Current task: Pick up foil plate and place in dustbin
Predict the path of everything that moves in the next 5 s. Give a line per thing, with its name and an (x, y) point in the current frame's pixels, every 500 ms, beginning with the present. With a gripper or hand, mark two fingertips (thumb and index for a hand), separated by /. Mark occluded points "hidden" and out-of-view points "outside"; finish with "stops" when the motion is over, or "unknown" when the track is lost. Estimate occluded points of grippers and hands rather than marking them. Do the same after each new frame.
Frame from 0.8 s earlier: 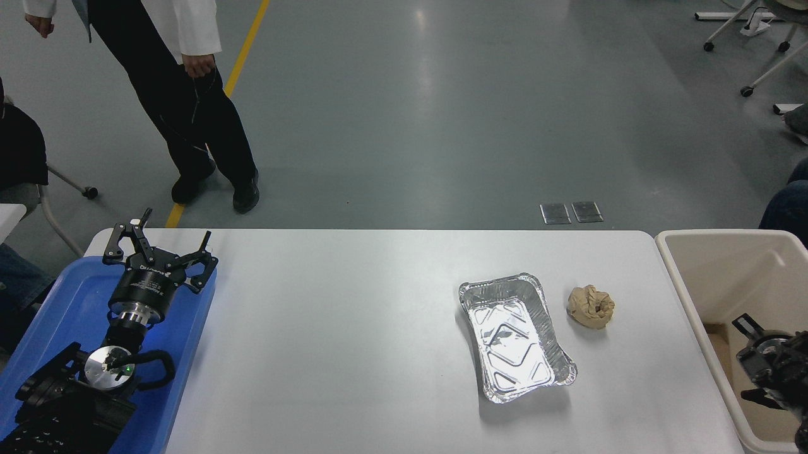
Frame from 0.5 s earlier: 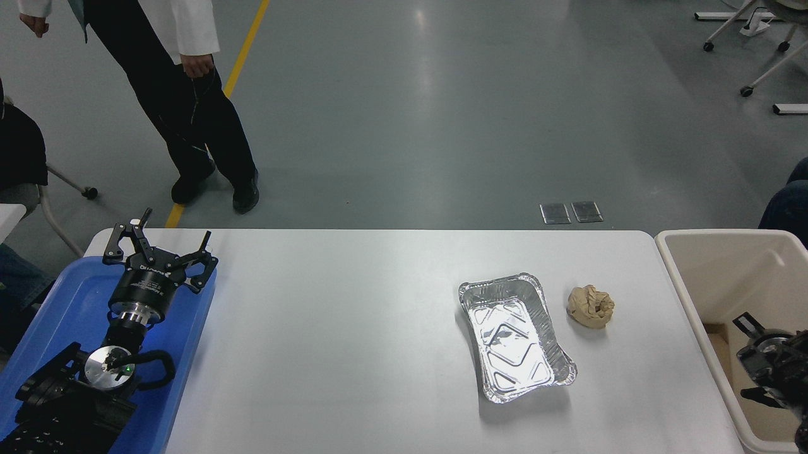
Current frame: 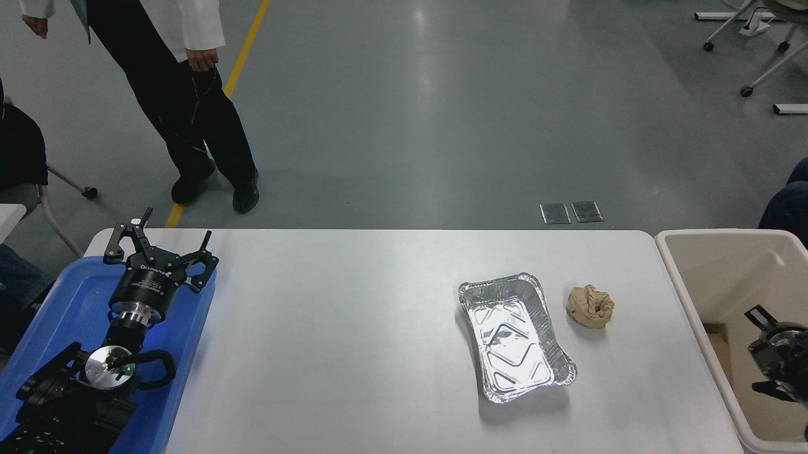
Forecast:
human hand on the right: (191, 64)/(197, 72) outside outside (210, 42)/(222, 53) outside (252, 43)/(259, 50) outside outside outside outside outside
robot's right gripper: (783, 333)/(783, 333) (784, 323)/(784, 323) (766, 284)/(801, 320) (724, 261)/(778, 296) (648, 259)/(715, 283) (605, 209)/(680, 223) (606, 210)/(683, 221) (575, 248)/(638, 264) (525, 292)/(577, 305) (508, 320)/(556, 325) (529, 332)/(552, 332)

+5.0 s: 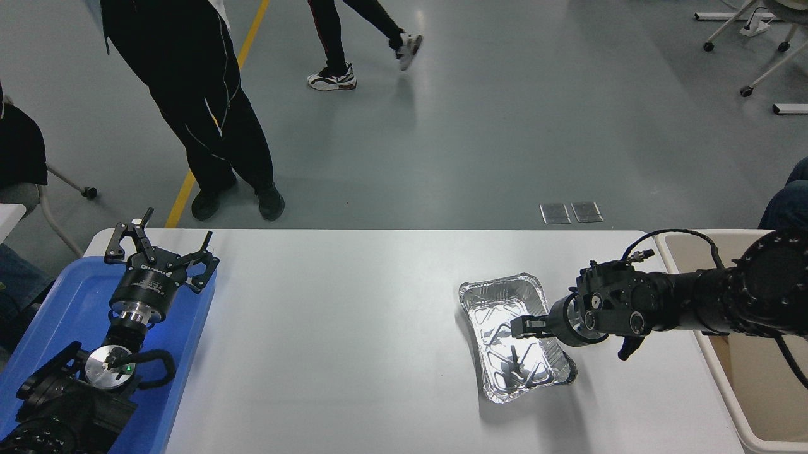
aluminium foil tray: (514, 335) (511, 335) (515, 315) (546, 264) (574, 202) (605, 175) (655, 186) (719, 225) (757, 274) (729, 334) hidden
robot's right gripper: (531, 332)/(550, 332) (544, 338)/(544, 338) (543, 322)/(543, 322) (583, 275)/(583, 275) (617, 195)/(617, 195) (643, 182)/(643, 182) (686, 196)/(686, 196) (754, 257)/(754, 257) (807, 315)/(807, 315) (782, 305)/outside (785, 267)/outside

